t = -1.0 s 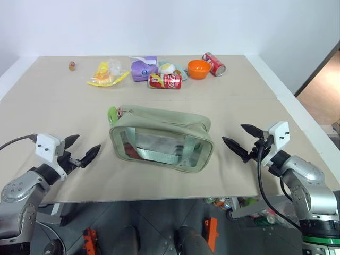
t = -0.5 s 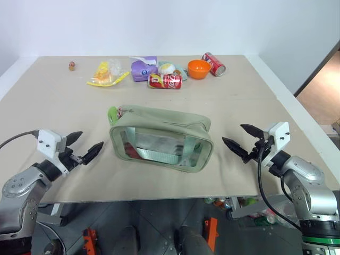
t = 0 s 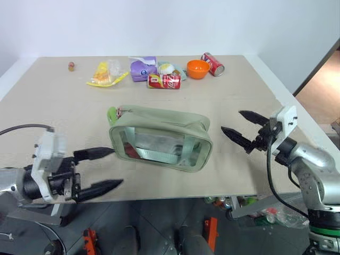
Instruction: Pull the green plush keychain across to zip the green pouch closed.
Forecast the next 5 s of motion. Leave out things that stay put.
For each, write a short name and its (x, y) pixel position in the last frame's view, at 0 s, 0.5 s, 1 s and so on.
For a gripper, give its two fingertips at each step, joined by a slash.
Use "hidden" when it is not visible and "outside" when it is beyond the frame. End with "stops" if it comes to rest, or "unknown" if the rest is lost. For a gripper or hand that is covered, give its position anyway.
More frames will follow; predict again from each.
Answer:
green plush keychain: (113, 117) (112, 117) (112, 117) (113, 125) (116, 129) (115, 130) (115, 127) (116, 118) (139, 110) (162, 118) (150, 115)
left gripper: (115, 150)/(124, 180) (140, 147)/(146, 178) (142, 146)/(149, 175) (141, 142)/(150, 171) (133, 133)/(144, 157) (114, 125)/(127, 140) (106, 119)/(116, 126) (110, 112)/(113, 115) (136, 96)/(138, 105) (165, 96)/(166, 113) (145, 96)/(150, 114)
right gripper: (239, 111)/(220, 126) (210, 122)/(197, 147) (204, 133)/(195, 140) (209, 126)/(203, 131) (211, 121)/(206, 127) (210, 123)/(205, 129) (210, 124)/(205, 130) (210, 125)/(205, 131) (211, 125)/(206, 131) (211, 125)/(206, 131) (209, 124)/(204, 130)

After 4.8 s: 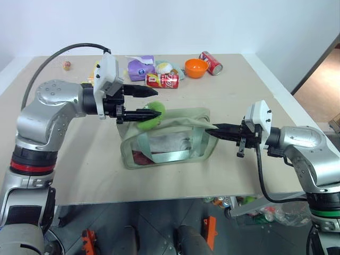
green pouch: (166, 138) (164, 138) (163, 138) (165, 138) (169, 138) (171, 139) (172, 139) (174, 138) (175, 136) (172, 134) (168, 133)
green plush keychain: (151, 116) (148, 114) (146, 112) (147, 111) (150, 112) (153, 112) (152, 112) (169, 101) (210, 103) (238, 112) hidden
left gripper: (158, 94)/(161, 113) (125, 99)/(134, 115) (117, 118)/(128, 131) (125, 131)/(132, 137) (130, 132)/(134, 135) (132, 132)/(136, 135) (133, 131)/(137, 134) (134, 129)/(137, 132) (133, 125)/(137, 128) (131, 122)/(135, 125) (129, 120)/(133, 122)
right gripper: (210, 125)/(205, 130) (208, 124)/(202, 129) (207, 123)/(201, 129) (210, 124)/(203, 133) (188, 95)/(181, 118) (159, 88)/(155, 117) (152, 105)/(147, 121) (170, 98)/(166, 106) (211, 99)/(206, 105) (229, 120)/(225, 124) (214, 136)/(210, 142)

